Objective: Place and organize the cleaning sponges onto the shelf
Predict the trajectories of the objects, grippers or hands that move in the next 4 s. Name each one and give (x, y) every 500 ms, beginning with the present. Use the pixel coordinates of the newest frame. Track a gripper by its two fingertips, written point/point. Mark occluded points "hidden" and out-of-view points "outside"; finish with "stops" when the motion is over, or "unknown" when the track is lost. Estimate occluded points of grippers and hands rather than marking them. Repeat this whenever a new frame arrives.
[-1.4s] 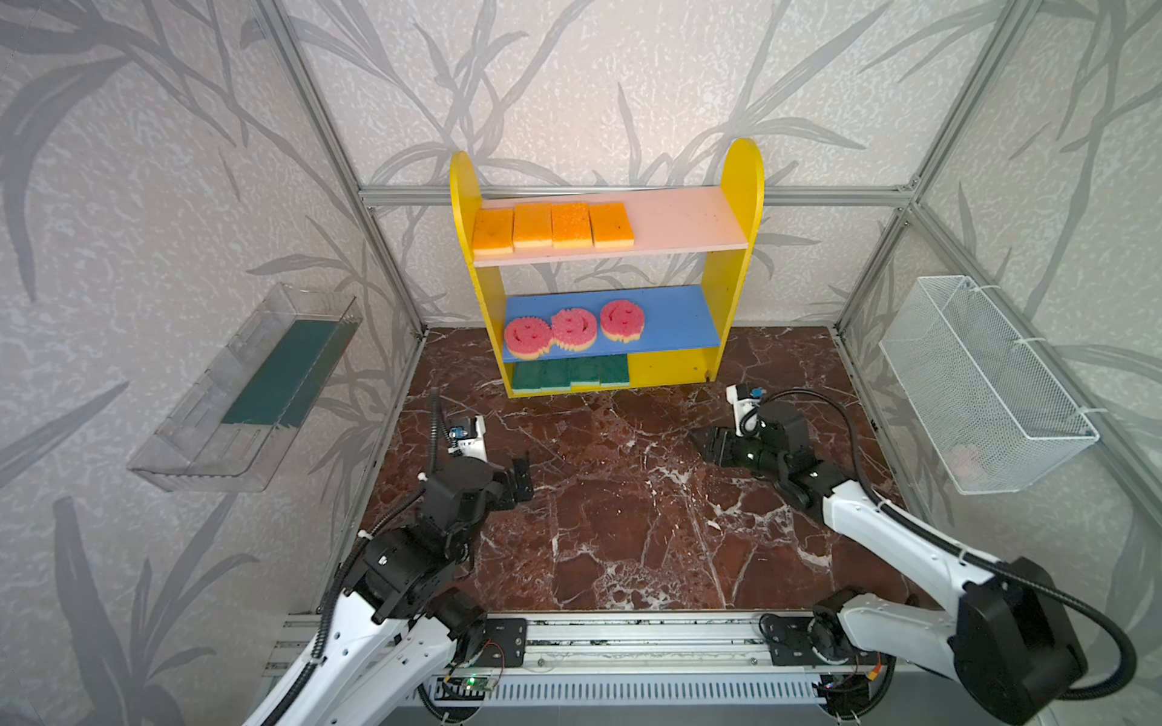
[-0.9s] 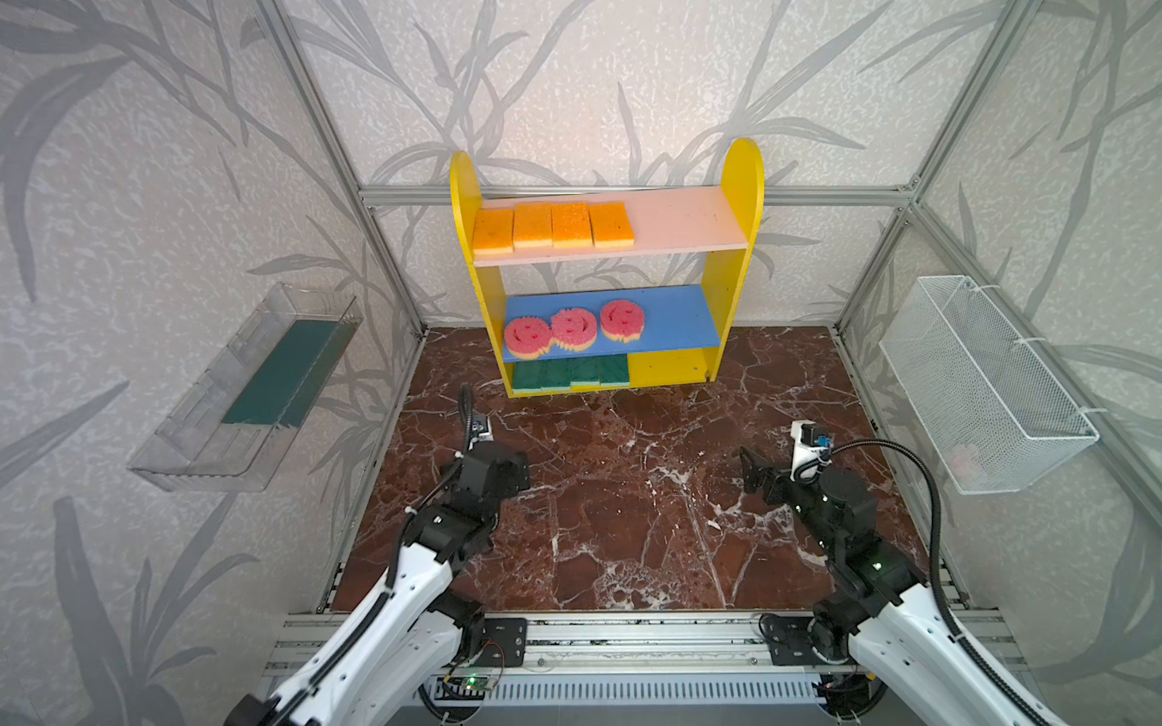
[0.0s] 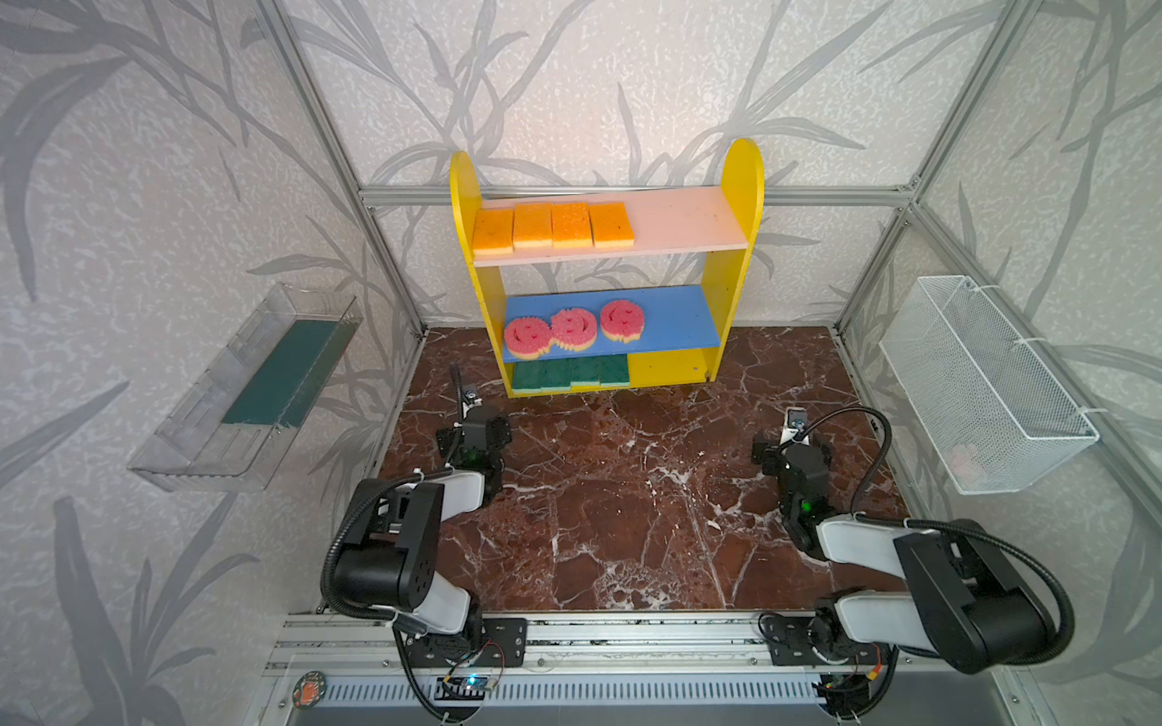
robot's right gripper: (765, 430)/(813, 434) (739, 442)/(784, 433) (747, 421)/(790, 416) (746, 428)/(789, 423) (746, 417)/(790, 412) (749, 431)/(793, 427) stops

